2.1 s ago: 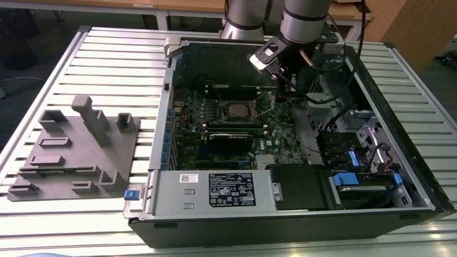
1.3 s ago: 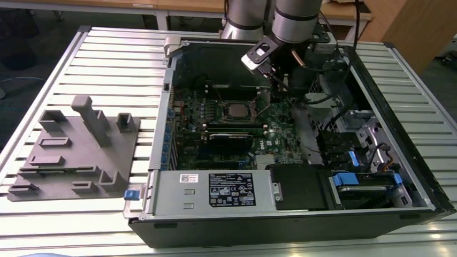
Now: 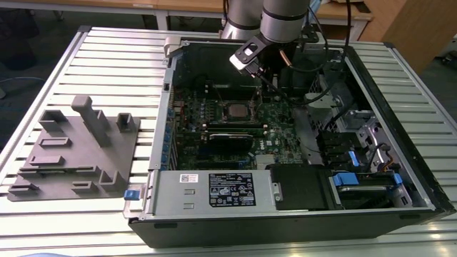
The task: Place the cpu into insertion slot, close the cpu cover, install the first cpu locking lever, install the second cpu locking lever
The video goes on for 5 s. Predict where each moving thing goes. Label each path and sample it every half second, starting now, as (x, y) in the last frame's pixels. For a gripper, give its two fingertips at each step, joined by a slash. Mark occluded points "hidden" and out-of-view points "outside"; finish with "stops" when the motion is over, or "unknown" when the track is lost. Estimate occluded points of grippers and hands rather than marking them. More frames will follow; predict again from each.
metal CPU socket cover: (256, 101) (256, 101) (254, 100) (246, 105) (239, 109) stops
gripper: (265, 102)/(265, 102) (265, 102)/(265, 102) (262, 102)/(262, 102) (258, 102)/(258, 102) (253, 102)/(253, 102) (249, 102)/(249, 102) stops

